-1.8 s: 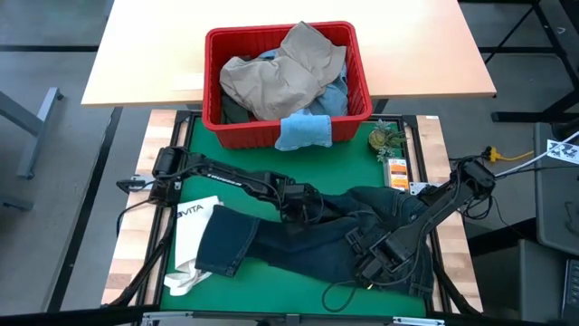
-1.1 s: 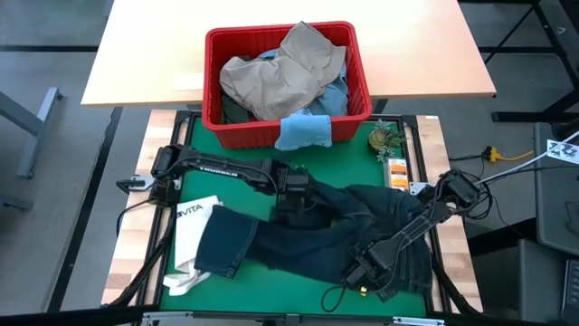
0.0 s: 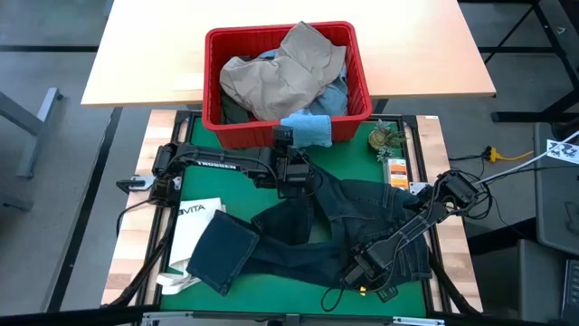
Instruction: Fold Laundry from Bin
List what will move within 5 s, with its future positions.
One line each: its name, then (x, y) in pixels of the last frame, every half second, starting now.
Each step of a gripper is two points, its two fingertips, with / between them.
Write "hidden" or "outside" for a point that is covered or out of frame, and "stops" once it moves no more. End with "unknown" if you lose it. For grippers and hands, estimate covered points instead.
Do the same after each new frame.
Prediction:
dark blue jeans: (322, 235) (321, 235) (321, 235) (320, 235) (320, 235) (320, 235) (319, 235) (319, 233) (316, 228) (313, 225) (312, 225)
left gripper: (308, 176)/(308, 179) (300, 195)/(297, 203) (293, 215)/(286, 227) (286, 235)/(275, 251) (289, 233)/(280, 245) (292, 231)/(285, 240) (295, 229)/(290, 235) (288, 212)/(286, 216) (264, 175)/(264, 179) (249, 149)/(249, 152) (252, 153)/(252, 157)

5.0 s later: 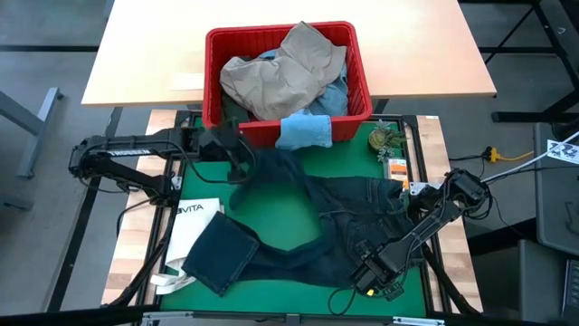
left gripper: (252, 153)/(252, 157) (268, 176)/(265, 181) (264, 175)/(255, 188) (249, 176)/(241, 193) (244, 179)/(237, 197) (243, 183)/(235, 200) (240, 188)/(235, 198) (238, 191)/(236, 195) (240, 184)/(238, 187) (240, 165)/(239, 169) (239, 149)/(238, 153)
right gripper: (375, 270)/(380, 275) (365, 249)/(373, 262) (354, 211)/(360, 228) (353, 204)/(357, 221) (353, 204)/(357, 221) (353, 204)/(357, 222) (353, 205)/(357, 222) (353, 205)/(357, 220) (354, 206)/(356, 211) (359, 196)/(360, 200) (369, 190)/(369, 194)

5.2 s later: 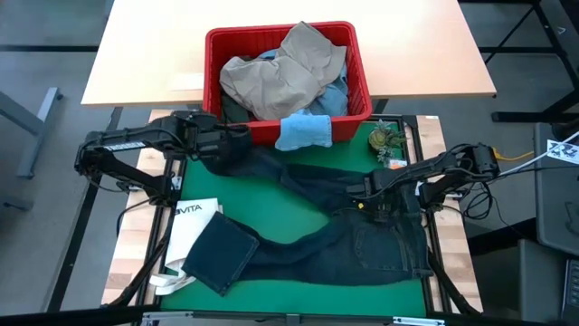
dark blue jeans: (313, 220) (308, 214) (300, 207) (297, 208) (296, 211) (298, 217) stops
left gripper: (238, 144)/(237, 148) (200, 116)/(199, 120) (155, 106)/(155, 109) (133, 109)/(134, 113) (125, 115)/(127, 118) (129, 123)/(131, 128) (131, 122)/(137, 130) (157, 136)/(156, 148) (183, 150)/(175, 165) (189, 157)/(180, 171) (191, 154)/(183, 168)
right gripper: (374, 189)/(375, 193) (375, 189)/(375, 193) (375, 189)/(375, 193) (375, 189)/(375, 193) (375, 189)/(375, 193) (375, 189)/(375, 193) (373, 187)/(374, 192) (366, 177)/(368, 187) (358, 167)/(361, 182) (353, 169)/(356, 186) (353, 169)/(356, 186)

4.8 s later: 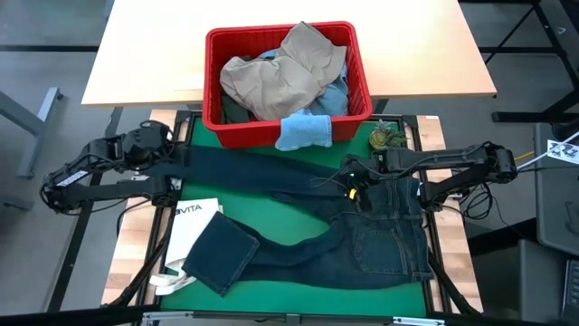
left gripper: (185, 150)/(177, 165) (201, 158)/(193, 174) (210, 161)/(201, 178) (214, 165)/(206, 183) (217, 171)/(209, 189) (219, 172)/(210, 190) (218, 171)/(210, 189) (217, 170)/(210, 188) (216, 169)/(210, 187) (216, 170)/(211, 186) (215, 175)/(212, 182)

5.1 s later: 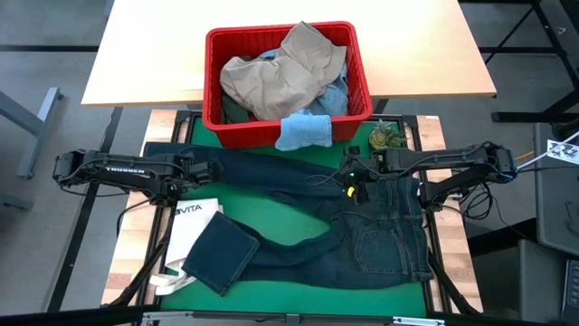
dark blue jeans: (298, 219) (298, 219) (299, 220) (305, 222) (309, 223) (313, 225) stops
left gripper: (214, 176)/(213, 181) (215, 175)/(214, 178) (225, 172)/(224, 175) (243, 178)/(241, 181) (260, 185)/(258, 188) (271, 189)/(269, 193) (269, 185)/(264, 195) (249, 179)/(242, 195) (228, 170)/(225, 186) (226, 164)/(225, 181) (231, 166)/(230, 183)

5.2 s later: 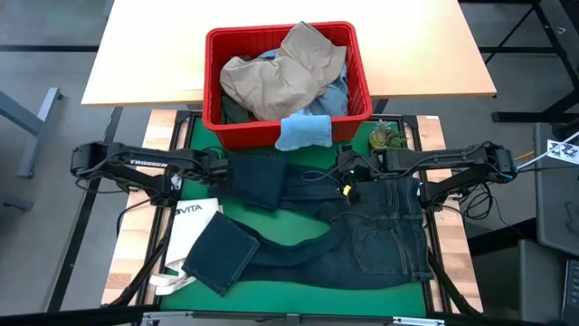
left gripper: (233, 168)/(232, 185) (235, 172)/(233, 187) (234, 176)/(233, 181) (235, 172)/(234, 175) (249, 161)/(248, 164) (264, 163)/(263, 167) (278, 169)/(277, 172) (287, 171)/(286, 175) (288, 171)/(287, 174) (289, 173)/(289, 177) (289, 177)/(289, 180)
right gripper: (343, 168)/(346, 184) (343, 168)/(346, 184) (343, 168)/(346, 184) (343, 168)/(346, 184) (329, 165)/(330, 182) (319, 164)/(318, 181) (311, 164)/(309, 181) (304, 164)/(302, 181) (299, 165)/(298, 182) (295, 168)/(294, 181) (293, 171)/(292, 180)

